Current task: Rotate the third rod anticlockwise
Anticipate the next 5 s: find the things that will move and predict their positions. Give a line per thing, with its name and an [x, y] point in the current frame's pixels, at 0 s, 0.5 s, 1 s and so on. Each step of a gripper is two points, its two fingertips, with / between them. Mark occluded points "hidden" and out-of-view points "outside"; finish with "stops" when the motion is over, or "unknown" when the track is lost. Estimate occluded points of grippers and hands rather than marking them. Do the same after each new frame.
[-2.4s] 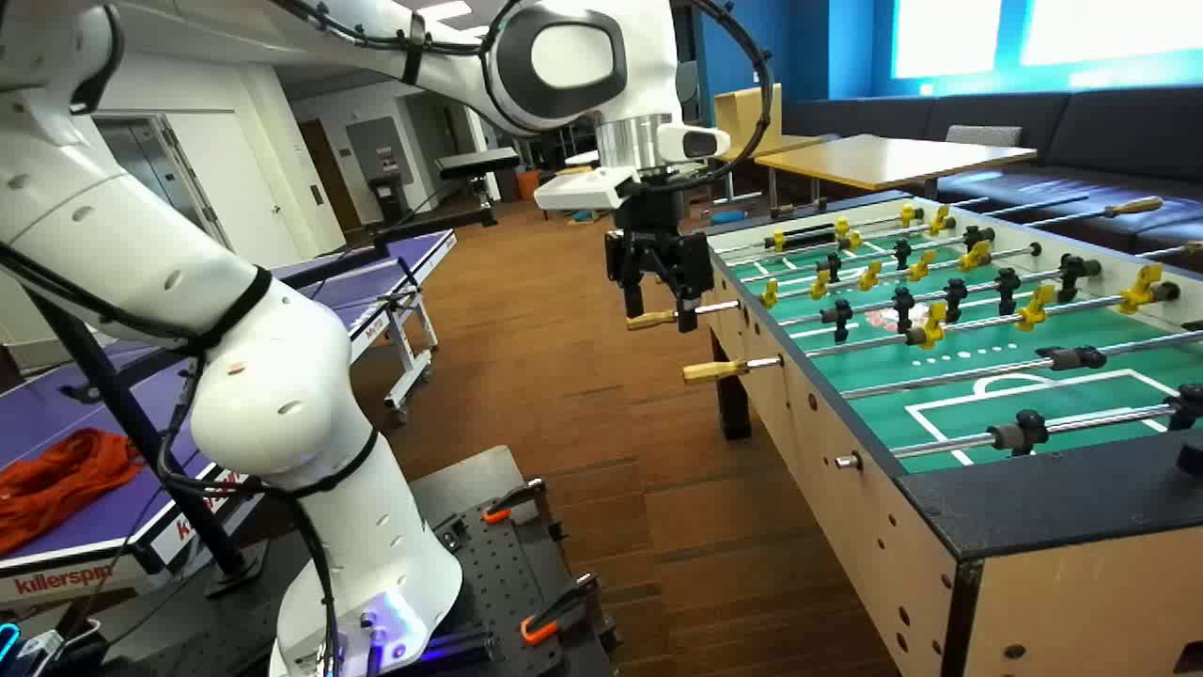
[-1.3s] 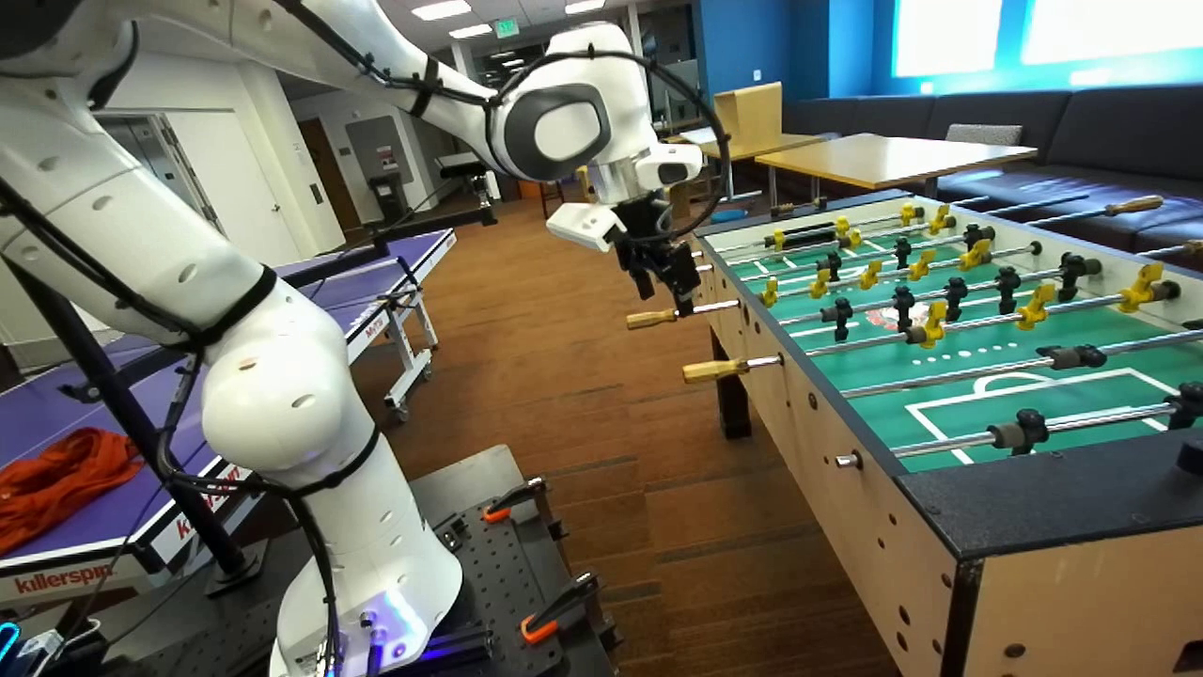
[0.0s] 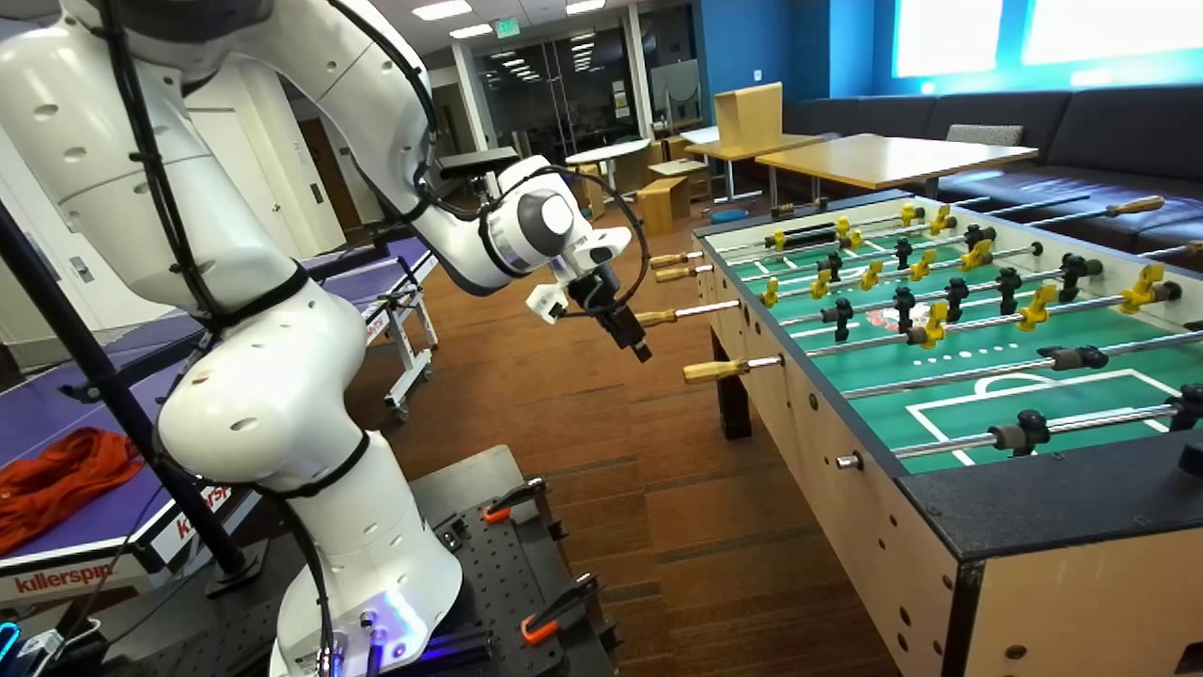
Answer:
gripper: [647, 356]/[626, 345] [655, 355]/[630, 367] [672, 364]/[647, 395] [672, 367]/[648, 398] [662, 349]/[646, 390] [669, 343]/[665, 387] [676, 349]/[674, 393] [672, 356]/[675, 399] [674, 361]/[682, 404] [683, 359]/[691, 400] [690, 356]/[698, 396]

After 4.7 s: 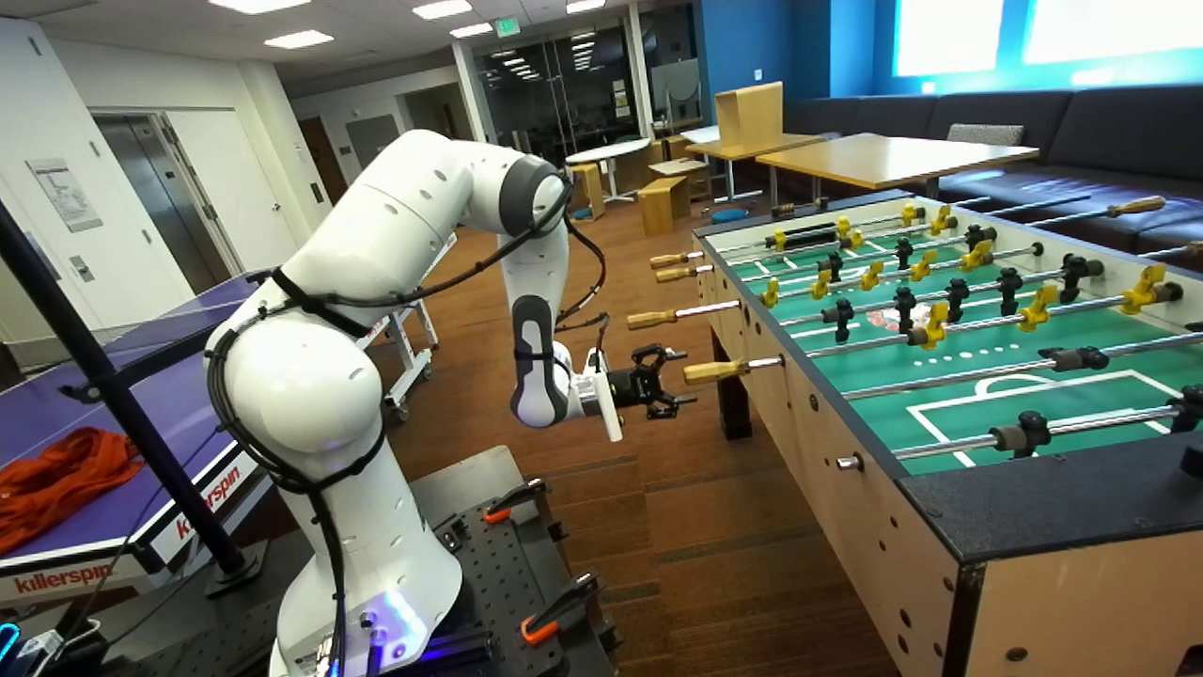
gripper: [688, 357]/[695, 397] [691, 355]/[699, 395] [698, 358]/[704, 387] [701, 367]/[704, 385] [701, 366]/[704, 385] [702, 364]/[705, 383] [702, 364]/[705, 380] [701, 366]/[705, 377] [703, 371]/[707, 378] stops

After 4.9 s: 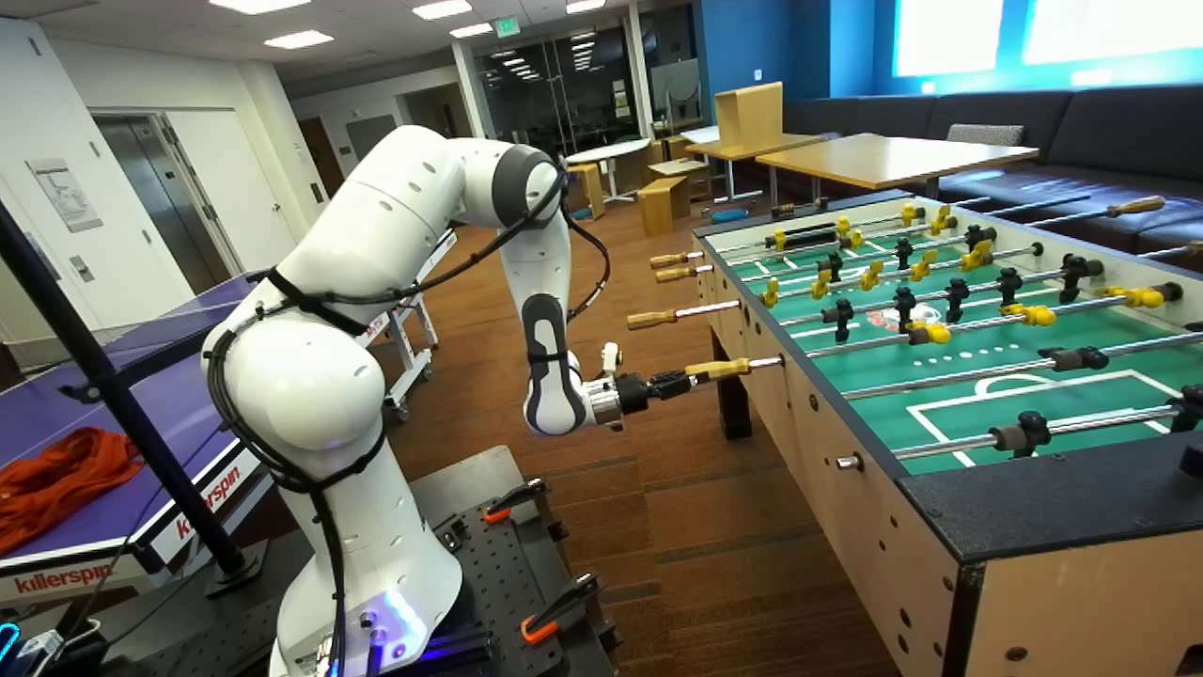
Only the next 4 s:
gripper: [704, 374]/[707, 377] [705, 378]/[708, 374] [709, 381]/[711, 370] [711, 383]/[712, 368] [712, 384]/[712, 366] [712, 384]/[712, 365] [691, 402]/[695, 368] [656, 409]/[664, 368] [645, 361]/[651, 318]

